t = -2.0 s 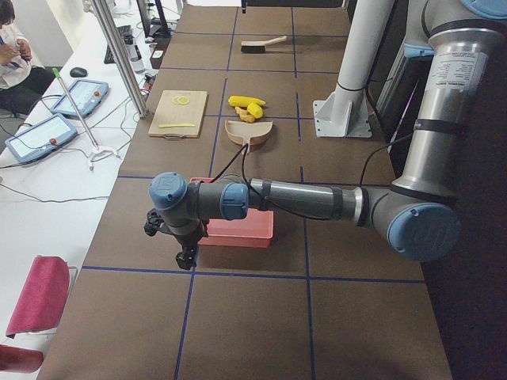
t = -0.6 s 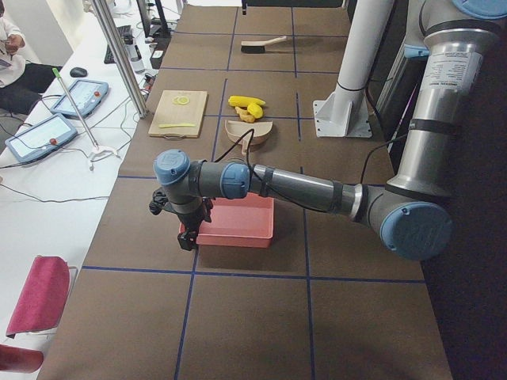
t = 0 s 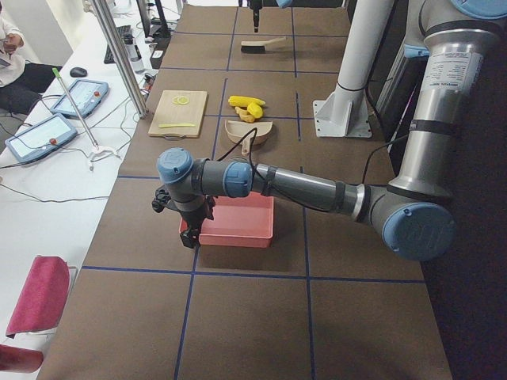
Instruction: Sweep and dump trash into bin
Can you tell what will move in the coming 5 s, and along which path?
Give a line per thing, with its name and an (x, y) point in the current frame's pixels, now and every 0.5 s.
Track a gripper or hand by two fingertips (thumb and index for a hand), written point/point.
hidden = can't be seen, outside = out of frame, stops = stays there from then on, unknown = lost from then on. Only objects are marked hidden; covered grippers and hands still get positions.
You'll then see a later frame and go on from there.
beige brush with black bristles: (260, 45) (260, 45) (260, 45) (260, 45) (255, 48) (248, 54) (246, 61) (246, 67) (249, 71) (251, 75) (253, 78)
hand on the left: (8, 43)/(9, 46) (9, 42)/(11, 45) (10, 42)/(13, 43) (10, 42)/(14, 43) (10, 42)/(14, 42) (10, 41)/(14, 42) (10, 41)/(14, 42) (10, 41)/(14, 42) (11, 40)/(15, 41) stops
robot's left gripper: (198, 246)/(211, 221) (199, 242)/(211, 217) (200, 237)/(212, 213) (196, 227)/(211, 205) (202, 189)/(220, 174) (220, 151)/(239, 142) (235, 144)/(254, 139) (238, 144)/(257, 140) (239, 146)/(258, 143) (239, 150)/(256, 148) (244, 152)/(252, 151)
robot's right gripper: (256, 32)/(256, 25) (269, 43)/(268, 35) (276, 49)/(275, 42) (277, 47)/(277, 45) (274, 47)/(274, 45) (269, 55)/(268, 53) (267, 63)/(266, 61) (268, 67)/(267, 65) (273, 72)/(272, 70) stops

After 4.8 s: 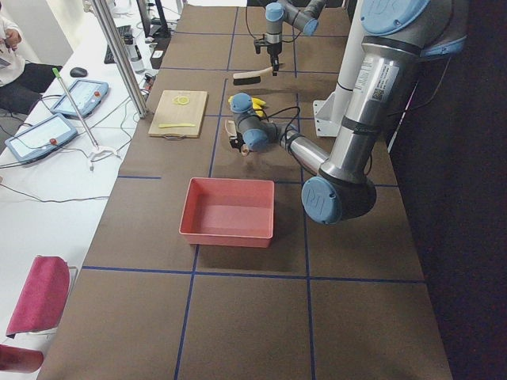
beige brush with black bristles: (253, 77) (253, 79) (253, 81) (253, 83) (255, 87) (257, 90) (256, 92) (253, 93) (249, 91) (246, 90) (242, 67)
beige dustpan: (248, 133) (246, 132) (244, 131) (243, 130) (242, 127) (241, 125) (245, 122) (247, 120) (247, 118) (247, 116) (243, 115)
hand on the left: (12, 39)/(16, 39) (11, 37)/(13, 35) (11, 35)/(11, 31) (10, 34)/(9, 29) outside outside (11, 36)/(8, 31) stops
hand on the right: (9, 32)/(6, 31) (9, 31)/(6, 30) (9, 30)/(5, 28) (12, 34)/(9, 32) (17, 41)/(19, 42) (23, 49)/(29, 52) (19, 45)/(21, 50) stops
robot's left gripper: (241, 151)/(256, 150) (244, 150)/(251, 150) (242, 149)/(248, 149) (239, 149)/(246, 149) (239, 149)/(245, 149) (238, 144)/(244, 144) (243, 141)/(250, 141) (247, 137)/(253, 137) (246, 132)/(253, 132) stops
robot's right gripper: (275, 76)/(274, 73) (274, 76)/(274, 73) (273, 80)/(272, 78) (277, 83)/(276, 81) (279, 87)/(279, 84) (279, 91)/(279, 89) (278, 94)/(278, 92) (278, 96)/(278, 93) (277, 98)/(277, 96) (271, 91)/(271, 89) (264, 70)/(264, 68)

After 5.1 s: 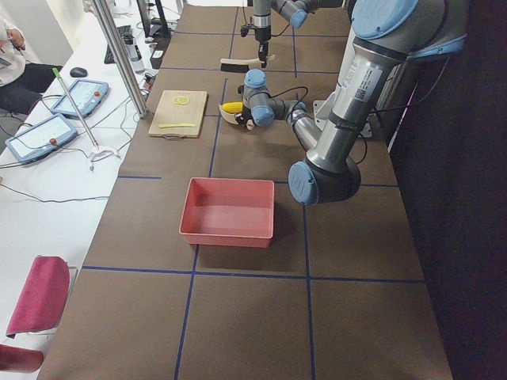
beige brush with black bristles: (242, 64) (239, 59) (237, 54) (235, 51) (234, 51) (234, 52) (234, 53) (233, 53) (233, 54) (231, 53) (227, 50)
beige dustpan: (242, 115) (237, 105) (221, 109) (198, 121) (195, 146) (194, 172) (195, 191) (198, 199) (200, 207) (208, 193) (221, 162)
yellow corn cob: (239, 107) (235, 97) (219, 99) (196, 109) (194, 133) (193, 159) (196, 178) (206, 185) (215, 192) (219, 196) (219, 196)
hand on the left: (13, 36)/(9, 31) (14, 36)/(12, 31) (14, 38)/(14, 35) (12, 41)/(16, 41) (12, 41)/(16, 42) (13, 41)/(17, 43) (13, 41)/(17, 42) (13, 40)/(17, 42) (13, 40)/(17, 41) (12, 39)/(15, 38) (11, 37)/(11, 35)
hand on the right: (19, 44)/(20, 49) (18, 42)/(18, 48) (16, 39)/(14, 43) (13, 35)/(9, 35) (13, 35)/(9, 34) (13, 35)/(9, 35) (13, 35)/(9, 34) (13, 34)/(9, 33) (12, 33)/(8, 32) (12, 35)/(9, 35) (13, 39)/(12, 42)
robot's left gripper: (245, 128)/(251, 127) (244, 120)/(250, 119) (234, 115)/(240, 114) (217, 134)/(224, 130) (211, 169)/(219, 164) (210, 195)/(219, 192) (206, 223)/(216, 222) (196, 230)/(207, 231) (176, 221)/(187, 225) (183, 193)/(194, 195) (201, 151)/(211, 150)
robot's right gripper: (263, 68)/(264, 66) (261, 62)/(262, 60) (258, 58)/(259, 56) (256, 54)/(257, 52) (255, 55)/(256, 52) (255, 55)/(256, 53) (255, 56)/(256, 54) (254, 58)/(255, 55) (254, 58)/(255, 56) (253, 59)/(254, 56) (250, 56)/(251, 54)

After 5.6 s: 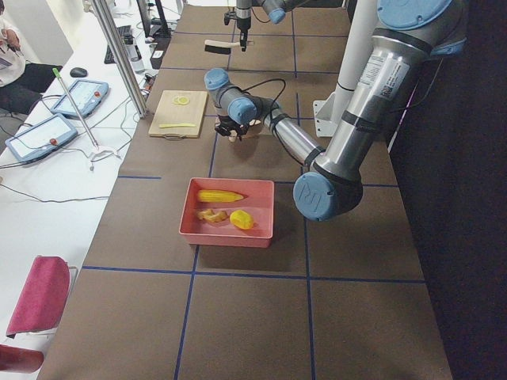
beige brush with black bristles: (223, 47) (222, 46) (222, 46) (222, 47) (229, 45) (240, 43) (251, 41) (257, 41) stops
beige dustpan: (237, 123) (243, 123) (245, 124) (247, 125) stops
hand on the left: (9, 36)/(6, 31) (9, 36)/(6, 31) (9, 36)/(6, 32) (9, 37)/(6, 32) (11, 40)/(9, 37) (13, 44)/(13, 43) (15, 48)/(18, 50) (13, 50)/(17, 53) (8, 49)/(12, 52) (6, 47)/(9, 51) (4, 46)/(8, 50)
hand on the right: (14, 45)/(15, 51) (14, 44)/(14, 50) (14, 45)/(15, 51) (15, 46)/(16, 52) (15, 46)/(15, 50) (14, 44)/(13, 48) (13, 43)/(11, 45) (11, 41)/(8, 43) (9, 39)/(5, 41) (7, 37)/(3, 37) (6, 36)/(2, 35)
robot's left gripper: (233, 141)/(240, 140) (238, 137)/(244, 137) (243, 137)/(250, 137) (242, 138)/(248, 138) (238, 139)/(247, 139) (216, 147)/(237, 146) (202, 172)/(225, 167) (207, 196)/(221, 178) (212, 203)/(221, 182) (212, 206)/(221, 185) (209, 224)/(216, 200)
robot's right gripper: (243, 51)/(244, 49) (243, 51)/(243, 49) (242, 51)/(243, 49) (242, 51)/(243, 49) (246, 50)/(246, 47) (262, 42)/(262, 40) (272, 42)/(273, 40) (275, 42)/(275, 40) (275, 43)/(275, 41) (275, 43)/(276, 39) (265, 27)/(268, 21)

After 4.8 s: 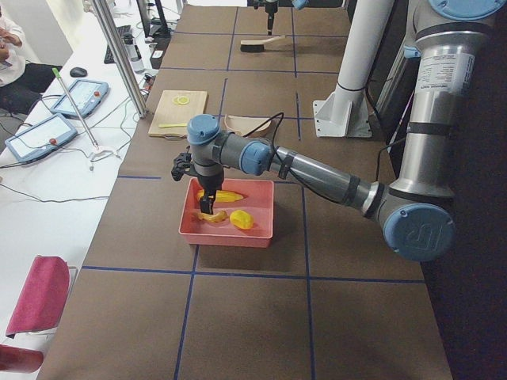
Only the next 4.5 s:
hand on the right: (6, 36)/(2, 35) (6, 36)/(2, 36) (6, 36)/(2, 36) (7, 36)/(3, 36) (7, 36)/(3, 36) (8, 37)/(5, 37) (11, 38)/(8, 40) (13, 40)/(11, 43) (15, 45)/(15, 49) (17, 51)/(19, 56)
robot's left gripper: (211, 213)/(219, 191) (210, 240)/(214, 214) (220, 265)/(224, 237) (218, 263)/(223, 235) (220, 264)/(226, 236) (220, 266)/(225, 238) (224, 271)/(228, 242) (225, 277)/(228, 249) stops
robot's right gripper: (270, 36)/(271, 30) (261, 19)/(263, 12) (257, 10)/(258, 4) (252, 11)/(254, 4) stops

